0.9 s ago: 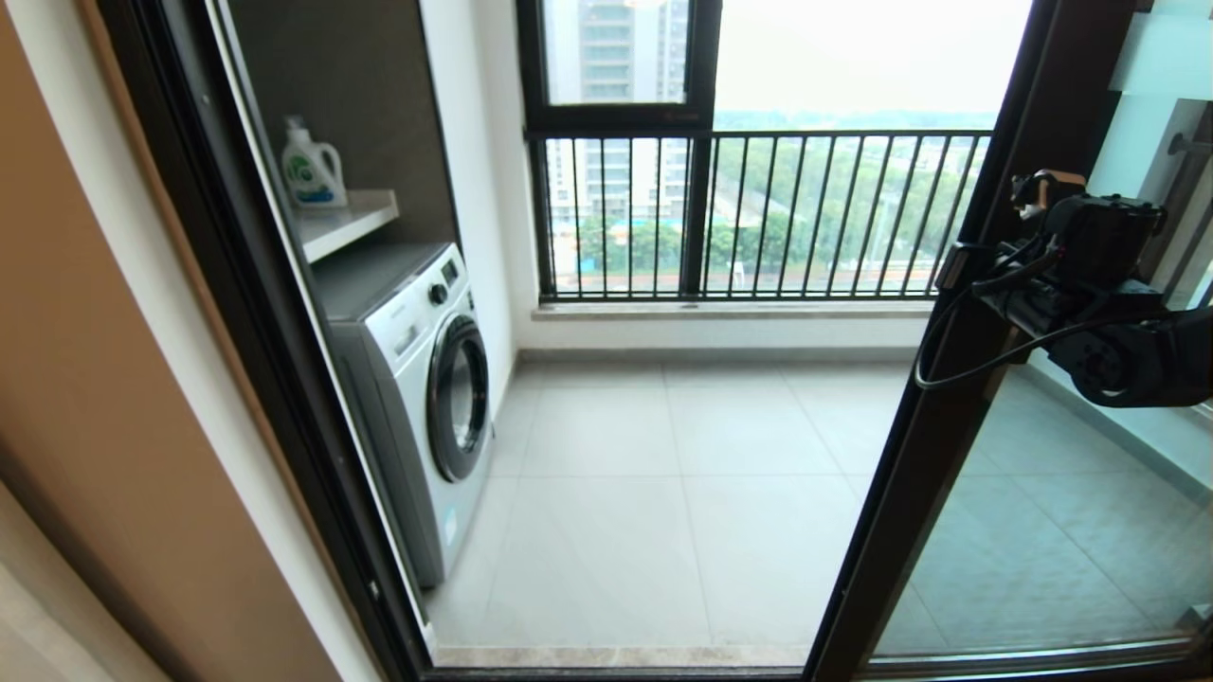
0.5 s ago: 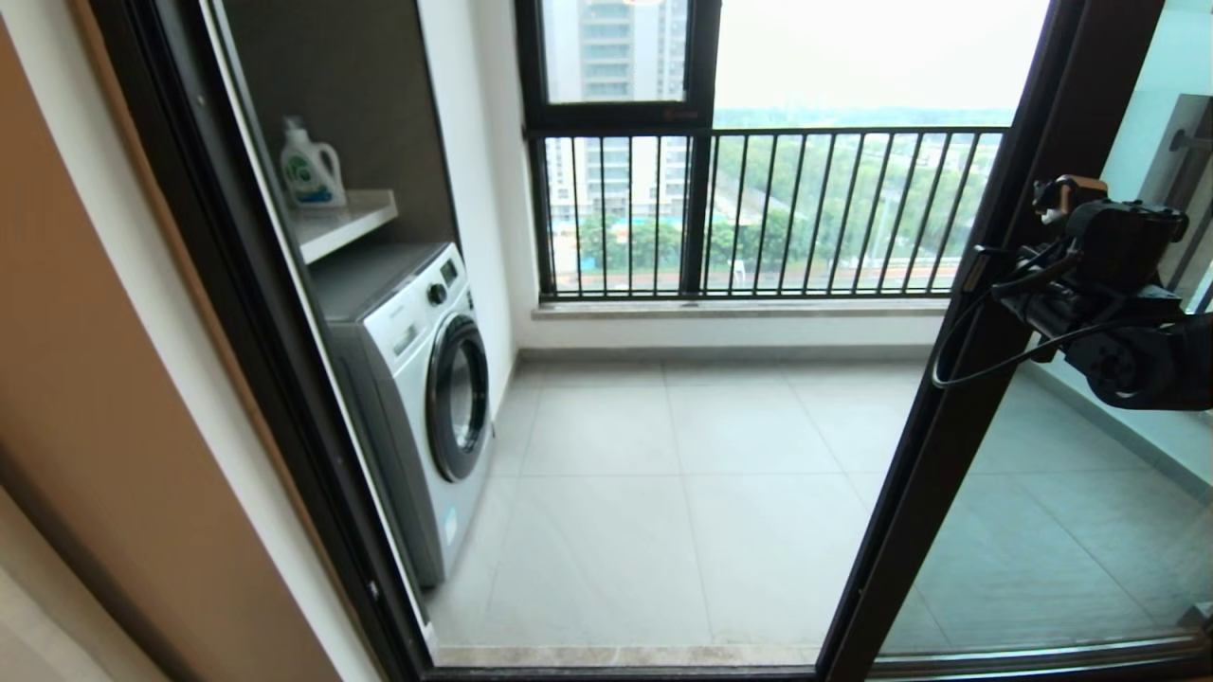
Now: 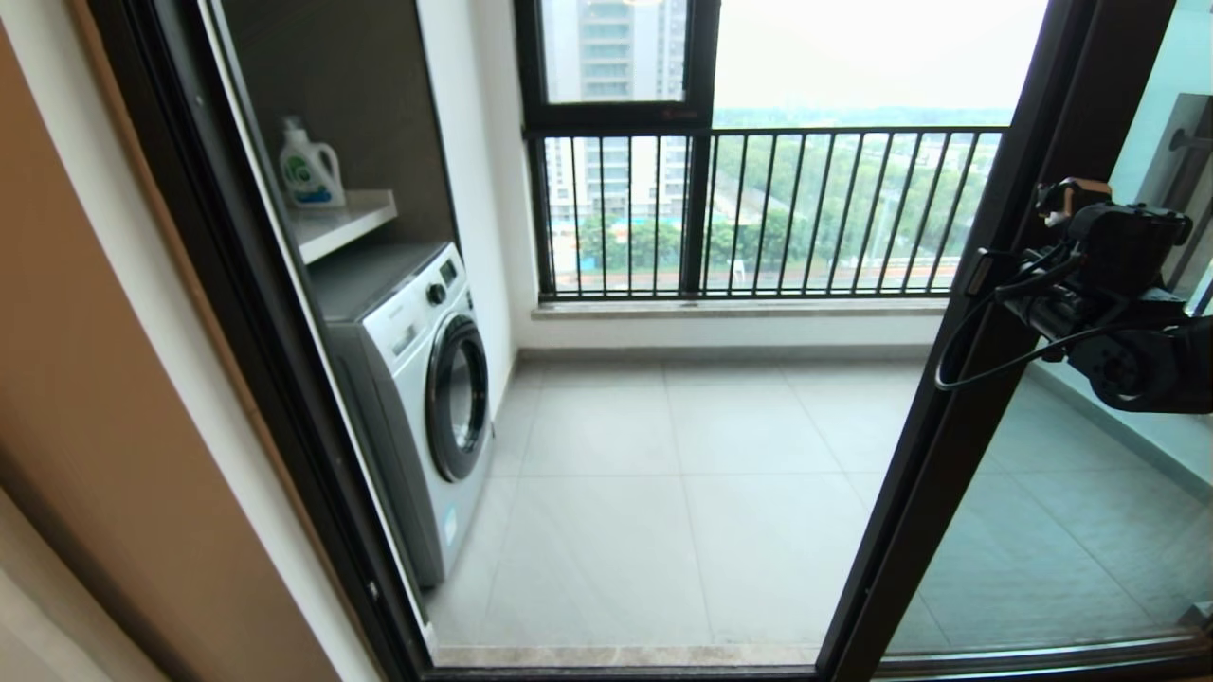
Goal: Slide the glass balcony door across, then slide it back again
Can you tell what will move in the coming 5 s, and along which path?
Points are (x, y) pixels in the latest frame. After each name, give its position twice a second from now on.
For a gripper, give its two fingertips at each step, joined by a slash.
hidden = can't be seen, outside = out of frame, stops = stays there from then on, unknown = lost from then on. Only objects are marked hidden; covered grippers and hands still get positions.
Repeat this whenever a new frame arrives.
black robot gripper: (1014, 292)/(1056, 282) (997, 292)/(1038, 282) (1009, 288)/(1051, 279) (1024, 289)/(1065, 280) (1037, 291)/(1077, 282) (1042, 295)/(1082, 285) (1034, 296)/(1079, 284) (1042, 306)/(1092, 292) outside outside outside

